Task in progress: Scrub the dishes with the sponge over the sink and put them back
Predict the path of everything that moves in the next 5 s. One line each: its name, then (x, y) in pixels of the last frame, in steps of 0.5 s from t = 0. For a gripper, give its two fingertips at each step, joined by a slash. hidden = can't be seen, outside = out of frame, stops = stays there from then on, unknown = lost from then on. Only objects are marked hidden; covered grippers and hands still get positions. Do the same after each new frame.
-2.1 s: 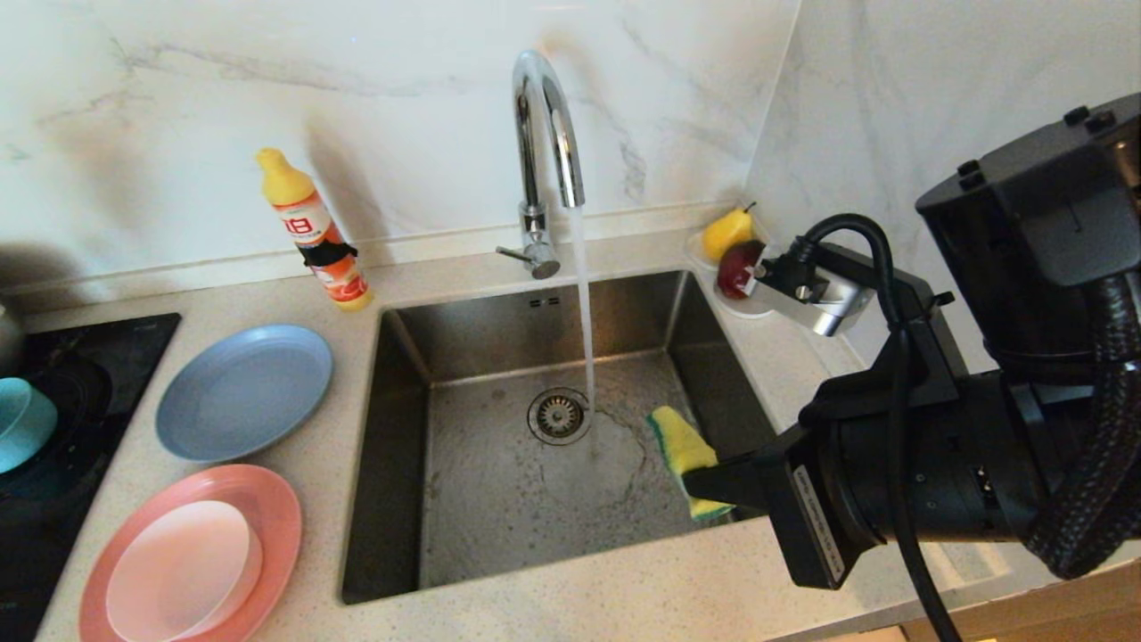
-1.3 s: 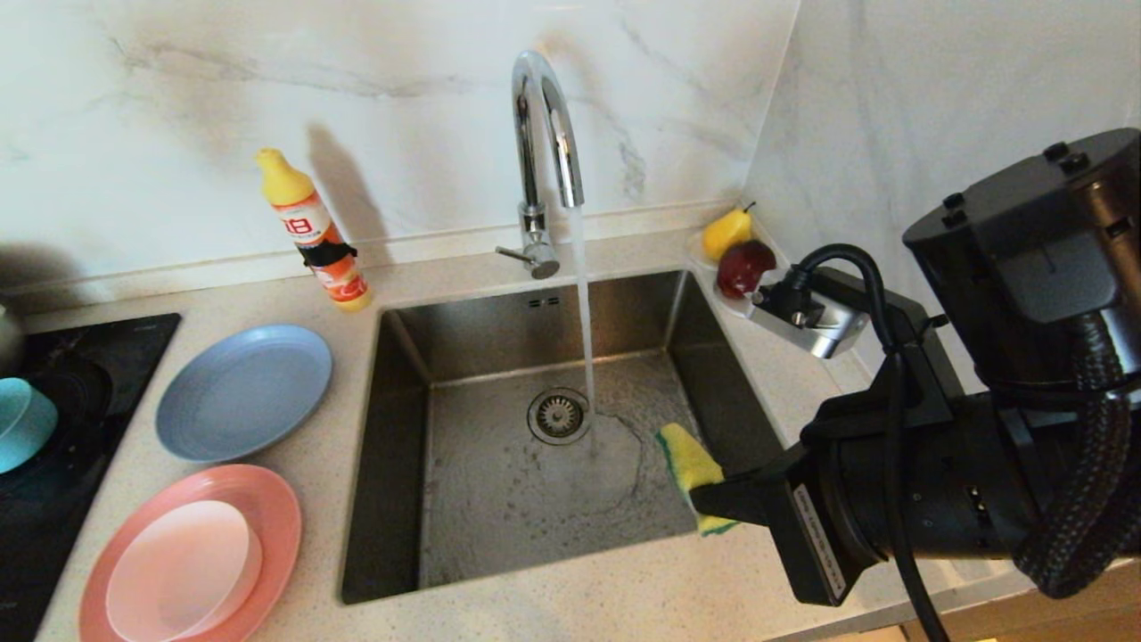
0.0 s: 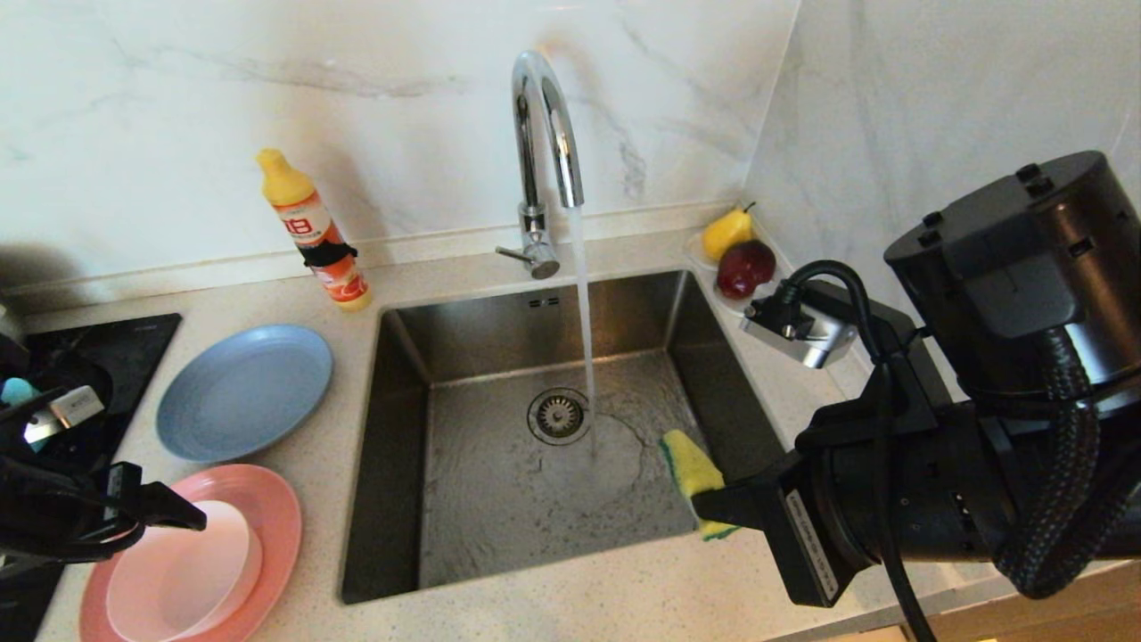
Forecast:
pink bowl: (184, 571) (184, 570) (191, 562) (201, 548) (202, 547) (199, 547) (189, 536) (177, 522) (166, 508) (138, 450) (193, 381)
robot's left gripper: (104, 556)/(200, 520) (118, 570)/(219, 530) (132, 552)/(231, 509) (156, 554)/(252, 510) (154, 560)/(252, 517) (160, 550)/(237, 518) (188, 535)/(191, 534) (144, 542)/(146, 541) (123, 535)/(125, 534) (77, 474)/(79, 473) (158, 404)/(160, 403)

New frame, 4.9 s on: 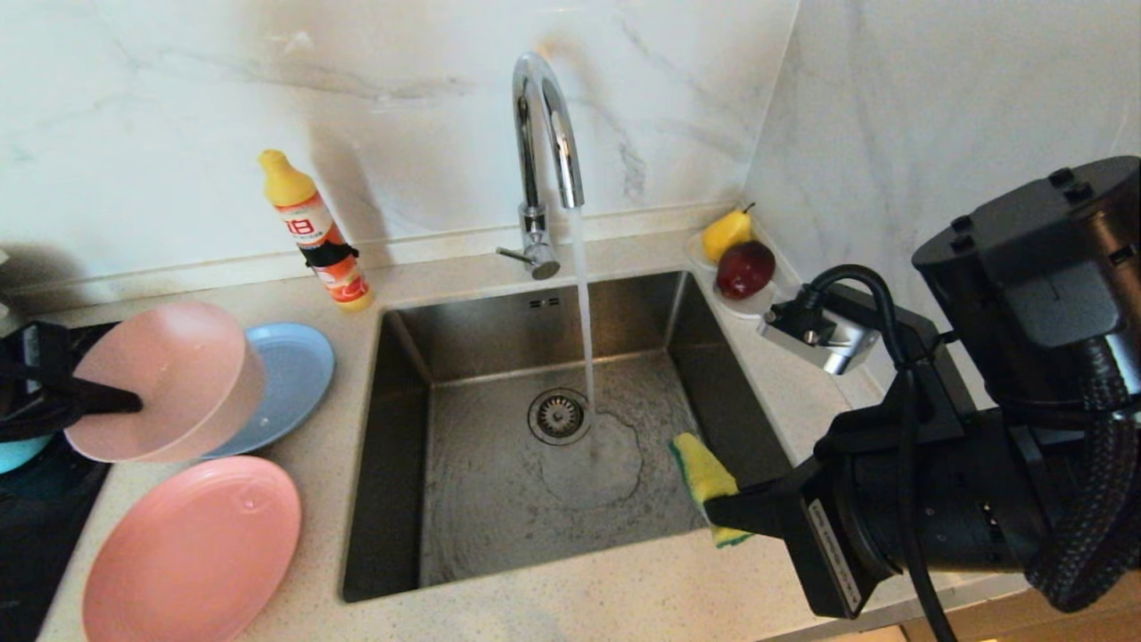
pink bowl: (164, 382) (385, 375) (456, 373) (516, 372) (570, 370) (576, 366) (574, 366) (538, 335) (503, 305) (448, 240) (408, 182)
yellow and green sponge: (710, 489) (715, 480) (720, 477) (726, 475) (731, 473) (731, 472) (731, 471) (731, 472) (731, 473) (726, 484) (723, 489)
robot's left gripper: (132, 408)/(134, 407) (345, 389)/(346, 388) (463, 385)/(464, 384) (509, 385)/(511, 384) (529, 384)/(531, 383) (537, 380)/(538, 380) (534, 379)/(535, 379) (505, 367)/(506, 366) (457, 311)/(458, 311) (399, 239)/(400, 239) (357, 162)/(358, 162)
robot's right gripper: (717, 504)/(718, 503) (720, 494)/(721, 493) (725, 485)/(726, 483) (733, 491)/(735, 490) (737, 486)/(739, 485) (738, 486)/(740, 485) (738, 485)/(739, 484) (739, 487)/(741, 486) (738, 487)/(739, 486) (731, 497)/(732, 496) (728, 506)/(729, 505)

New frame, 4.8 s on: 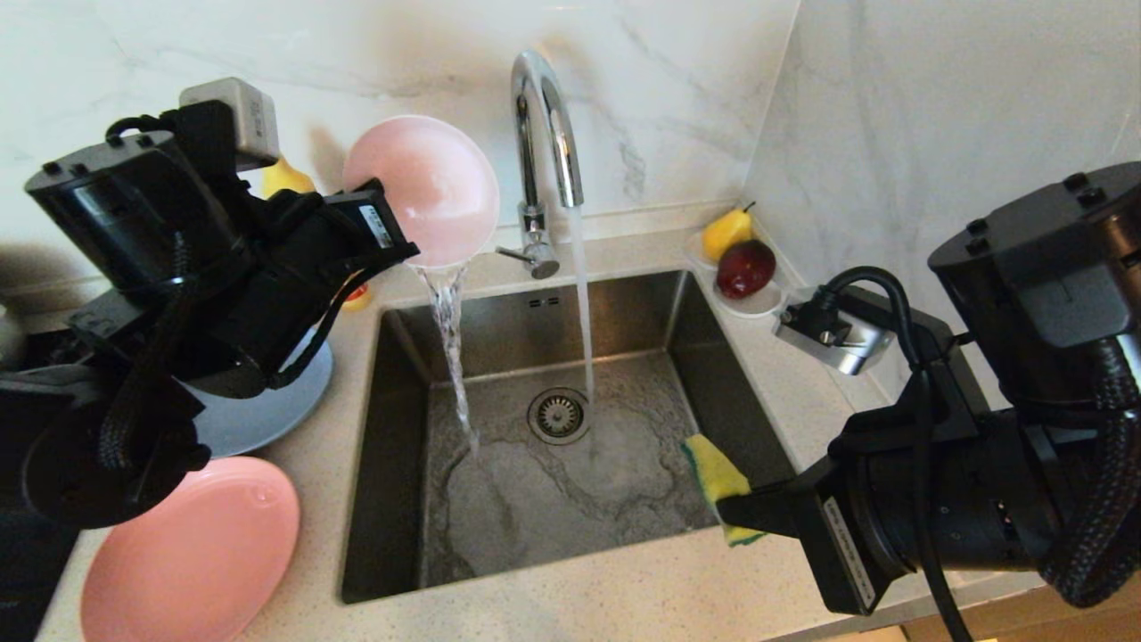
pink bowl: (421, 193) (390, 166) (381, 212) (407, 345) (435, 433) (477, 450) (509, 441) (522, 471) (525, 500) stops
yellow and green sponge: (724, 489) (723, 489) (718, 473) (687, 454) (615, 479) (566, 485) (546, 492) (547, 481) (552, 471) (553, 469) (557, 463)
robot's left gripper: (370, 189)/(371, 189) (325, 143)/(327, 143) (345, 195)/(346, 195) (354, 367)/(355, 367) (396, 432)/(398, 432) (443, 415)/(444, 416) (465, 404)/(466, 405) (479, 429)/(480, 429) (486, 454)/(488, 455) (481, 463)/(483, 464) (476, 455)/(477, 456)
robot's right gripper: (729, 504)/(730, 503) (726, 503)/(728, 502) (727, 490)/(729, 489) (693, 464)/(695, 463) (618, 486)/(620, 485) (563, 499)/(566, 497) (541, 502)/(544, 501) (549, 481)/(552, 480) (536, 458)/(538, 458) (535, 449)/(538, 448) (581, 464)/(583, 463)

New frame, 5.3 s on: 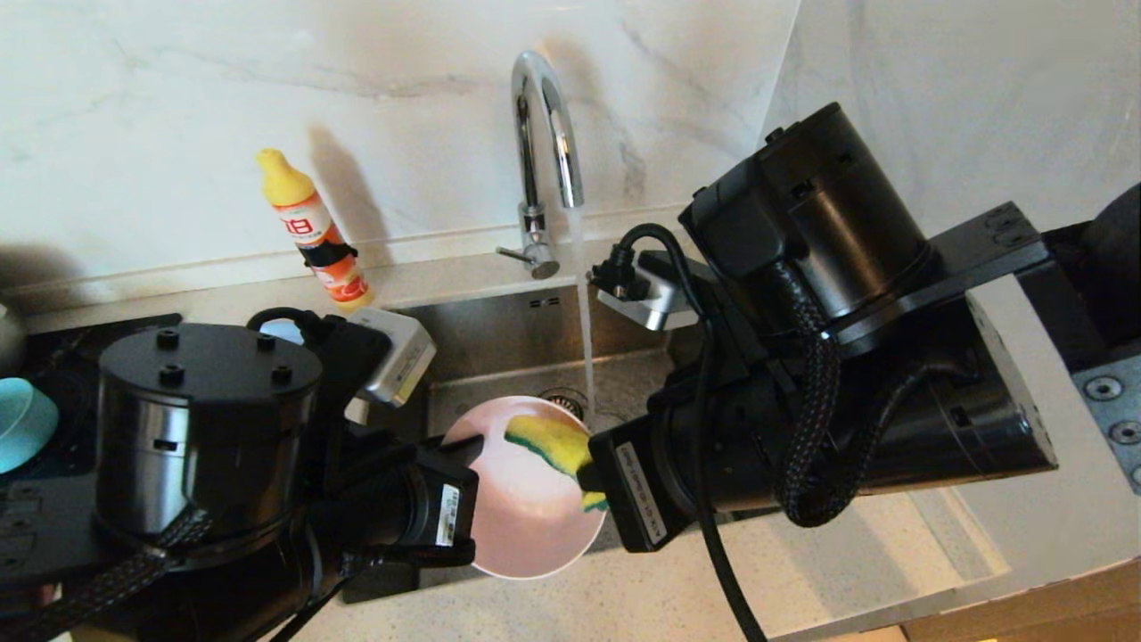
pink bowl: (521, 487) (517, 467) (515, 457) (512, 448) (509, 442) (505, 451) (500, 461) (504, 462) (525, 447) (546, 433) (576, 401)
yellow and green sponge: (562, 458) (555, 498) (541, 496) (527, 491) (517, 483) (533, 450) (548, 418) (575, 398) (627, 404) (679, 410) (695, 437)
robot's left gripper: (470, 441)/(472, 442) (464, 427)/(466, 427) (464, 411)/(465, 412) (463, 407)/(465, 408) (457, 404)/(459, 404) (453, 408)/(455, 409) (446, 424)/(447, 425) (444, 428)/(445, 429) (456, 422)/(458, 422) (495, 433)/(496, 433) (528, 411)/(530, 411)
robot's right gripper: (590, 471)/(592, 470) (570, 521)/(572, 519) (533, 553)/(535, 552) (494, 547)/(497, 546) (551, 505)/(553, 504) (581, 450)/(583, 449) (582, 407)/(584, 407) (600, 370)/(603, 370) (650, 360)/(652, 360) (686, 417)/(688, 416) (699, 447)/(700, 447)

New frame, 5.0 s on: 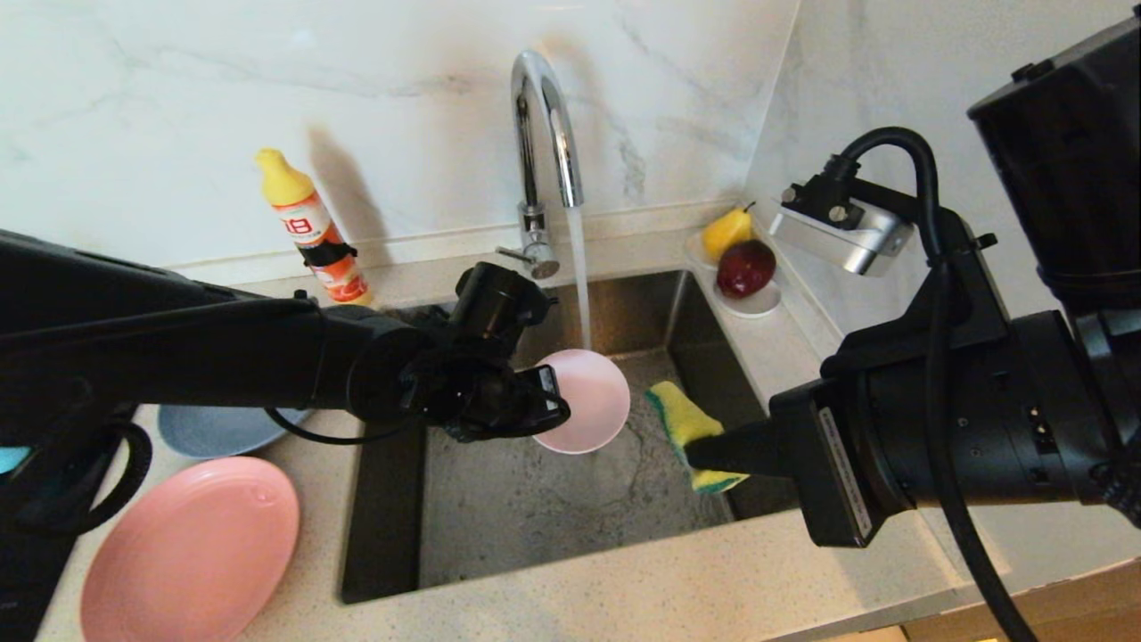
pink bowl: (576, 401) (569, 381) (577, 375) (581, 381) (577, 393) (539, 360) (481, 298) (419, 198) (359, 108) (317, 70) (353, 214)
yellow and green sponge: (695, 437) (693, 444) (696, 449) (699, 450) (699, 452) (699, 454) (699, 455) (690, 461) stops
robot's left gripper: (528, 411)/(530, 411) (523, 395)/(524, 395) (536, 384)/(537, 384) (539, 400)/(540, 399) (538, 410)/(539, 409) (506, 399)/(507, 398) (432, 304)/(434, 304) (366, 198)/(368, 198) (309, 119)/(311, 118) (260, 74)/(262, 73) (307, 212)/(309, 212)
robot's right gripper: (699, 447)/(700, 447) (698, 455)/(700, 455) (698, 459)/(700, 458) (704, 459)/(706, 458) (704, 460)/(706, 459) (713, 467)/(715, 467) (702, 464)/(703, 463) (691, 469)/(693, 469) stops

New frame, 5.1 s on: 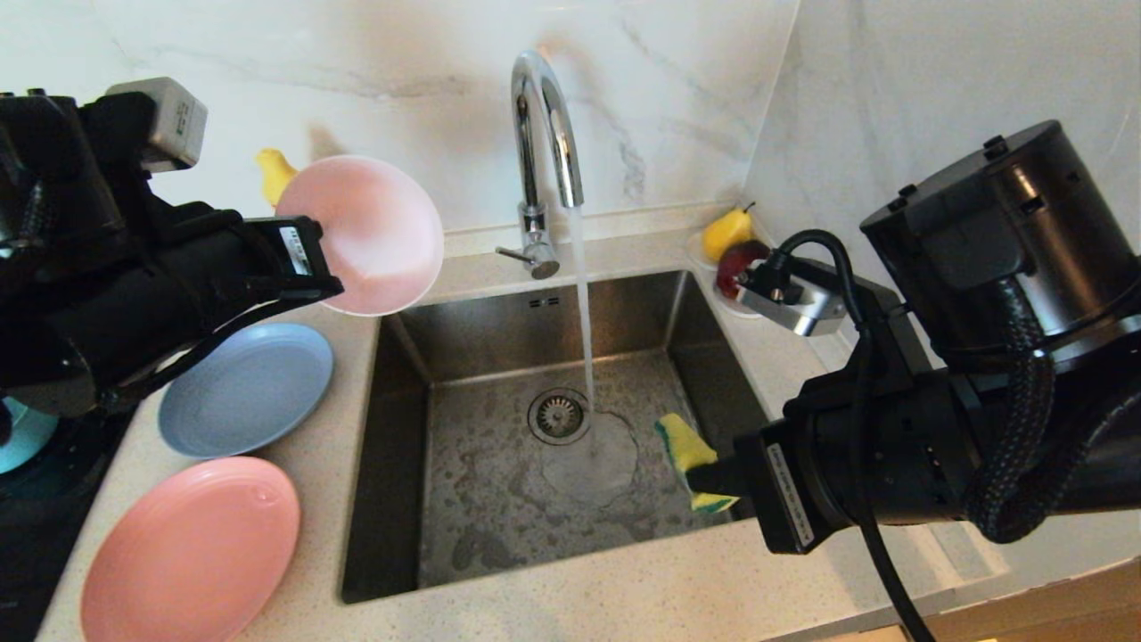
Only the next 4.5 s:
pink bowl: (358, 235) (232, 313) (60, 354) (3, 459) (0, 544) (0, 557) (0, 549) stops
robot's left gripper: (307, 232)/(309, 232) (189, 338)/(191, 338) outside outside outside outside outside outside outside outside

